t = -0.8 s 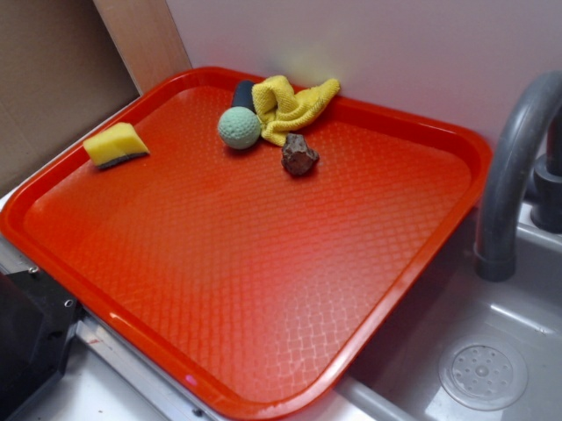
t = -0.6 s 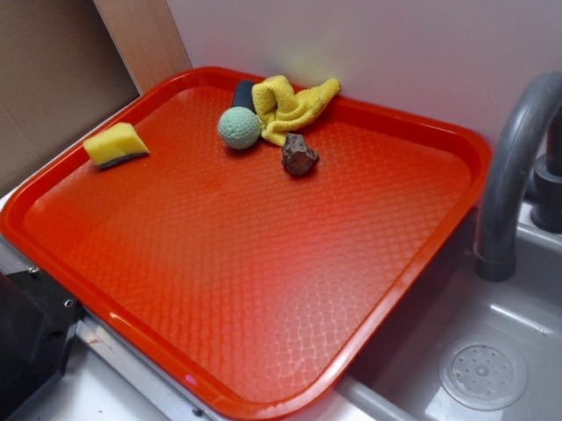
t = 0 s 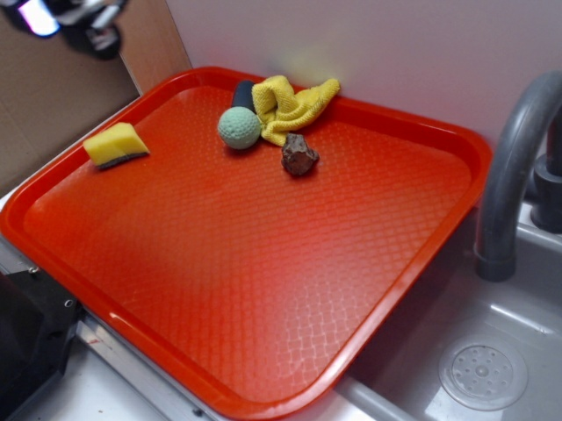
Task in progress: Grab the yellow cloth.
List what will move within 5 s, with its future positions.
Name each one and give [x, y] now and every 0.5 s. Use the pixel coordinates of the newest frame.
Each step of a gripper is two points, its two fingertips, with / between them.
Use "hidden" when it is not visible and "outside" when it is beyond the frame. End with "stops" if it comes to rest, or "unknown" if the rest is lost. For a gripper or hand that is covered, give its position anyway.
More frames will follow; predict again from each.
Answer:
yellow cloth: [289, 107] [289, 107] [289, 107] [289, 107] [289, 107] [286, 105] [269, 79] [199, 22] hidden hidden hidden
green dimpled ball: [239, 128] [239, 128] [239, 128] [239, 128] [239, 128] [233, 129] [204, 135] [163, 127] [149, 103] [160, 103] [172, 92]
black robot gripper: [46, 32]/[104, 54] [178, 35]/[227, 62] [208, 30]/[252, 58] [230, 38]/[277, 67] [263, 64]/[305, 96] [273, 109]/[299, 129] [256, 85]/[279, 101] [198, 19]/[220, 28] outside outside outside

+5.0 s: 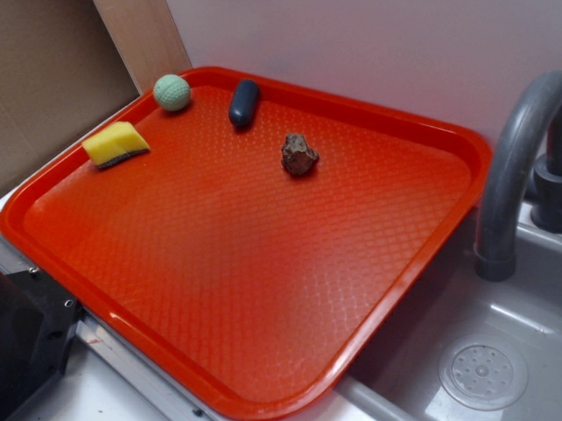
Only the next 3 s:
green dimpled ball: [172, 92] [178, 83] stops

